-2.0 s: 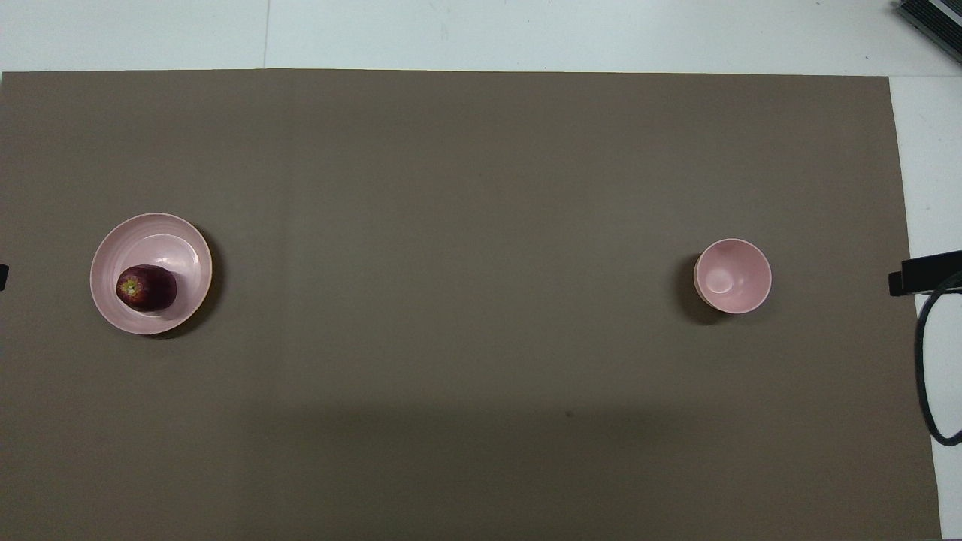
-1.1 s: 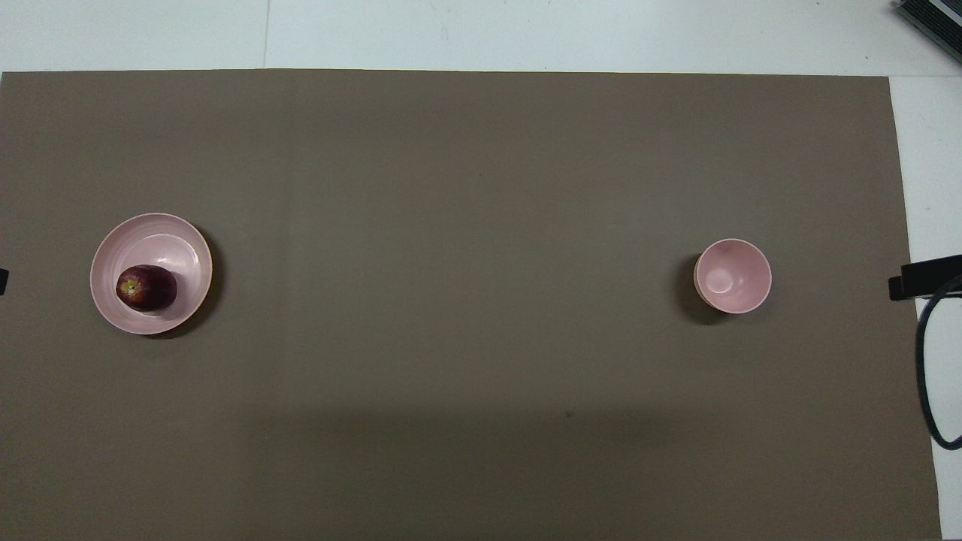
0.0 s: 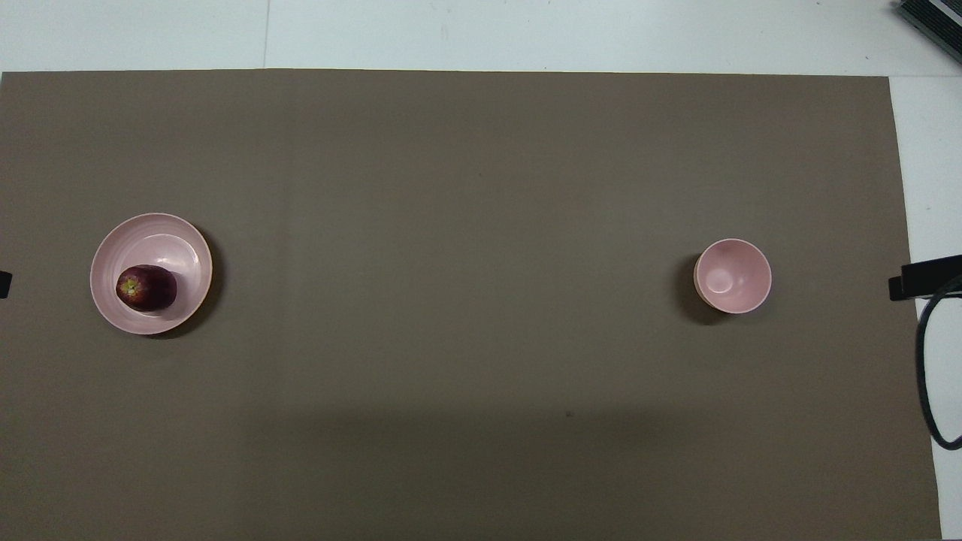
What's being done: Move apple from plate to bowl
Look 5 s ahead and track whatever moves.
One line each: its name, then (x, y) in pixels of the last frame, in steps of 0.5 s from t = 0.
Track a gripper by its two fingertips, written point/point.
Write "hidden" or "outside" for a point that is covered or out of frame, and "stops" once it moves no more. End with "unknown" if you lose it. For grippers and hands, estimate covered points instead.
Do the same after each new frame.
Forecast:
dark red apple: (146, 287) (146, 287) (146, 287) (146, 287) (146, 287) (146, 287) (146, 287) (150, 281) (230, 274) (314, 279) (377, 288)
robot's left gripper: outside (2, 281)/outside (40, 270)/outside (97, 260)/(22, 260) (123, 273)/(58, 272) (148, 273)/(88, 272) (146, 279)/(105, 277) (152, 272)/(114, 269) (228, 263)/(189, 262) (322, 265)/(288, 269) (405, 283)/(371, 289)
robot's right gripper: outside/(899, 289) outside/(900, 289) outside/(900, 289) outside/(901, 291) outside/(901, 293) outside/(902, 293) outside/(901, 293) outside/(902, 293) outside/(882, 292) (846, 331)/(777, 291) (718, 313)/(676, 249)

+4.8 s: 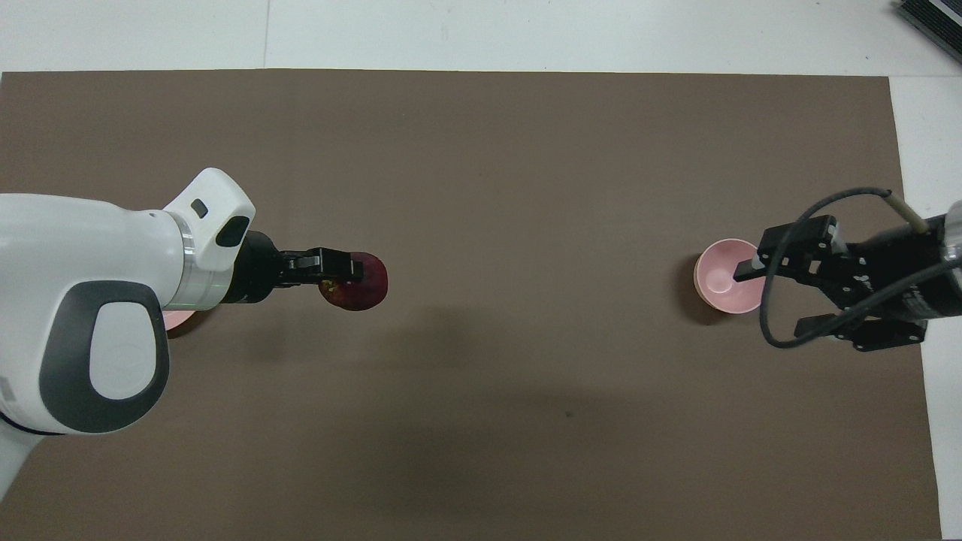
dark red apple: (353, 281) (411, 297) (501, 289) (520, 292) (522, 294) (525, 296) (527, 298) (551, 287) (578, 277) (683, 284) (714, 282)
robot's left gripper: (371, 272)/(338, 277) (453, 286)/(419, 294) (501, 277)/(465, 288) (521, 280)/(484, 292) (523, 282)/(486, 293) (526, 286)/(489, 297) (528, 287)/(491, 298) (532, 277)/(474, 295) (462, 304)/(401, 314) (327, 280)/(260, 277) (219, 254)/(135, 245)
robot's right gripper: (766, 322)/(714, 265) (652, 299)/(621, 229) (601, 306)/(578, 235) (551, 327)/(527, 258) (545, 331)/(521, 261) (536, 330)/(514, 268) (536, 326)/(515, 270) (567, 311)/(545, 256) (641, 301)/(606, 261) (721, 282)/(675, 270) (756, 262)/(711, 264)

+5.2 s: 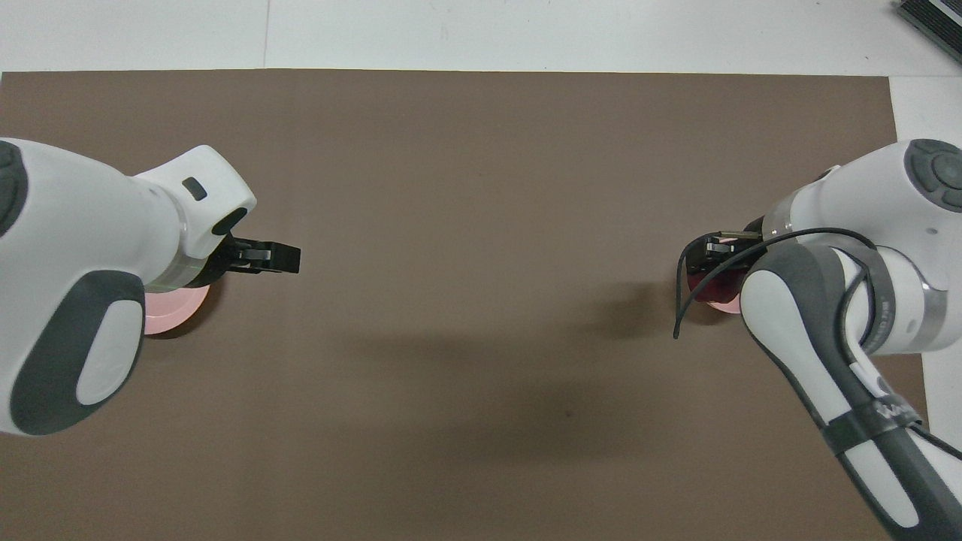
robot's left gripper: (178, 259)/(86, 247) (114, 275)/(16, 264) (85, 280)/outside (72, 274)/outside (64, 278)/outside (56, 279)/outside (50, 279)/outside stops
robot's right gripper: (758, 265)/(714, 269) (759, 266)/(716, 270) (755, 267)/(713, 271) (753, 267)/(711, 271) (758, 269)/(711, 272) (765, 263)/(712, 266) (812, 243)/(751, 247) (916, 258)/(839, 259) outside/(929, 267) outside/(910, 280) outside/(912, 277)

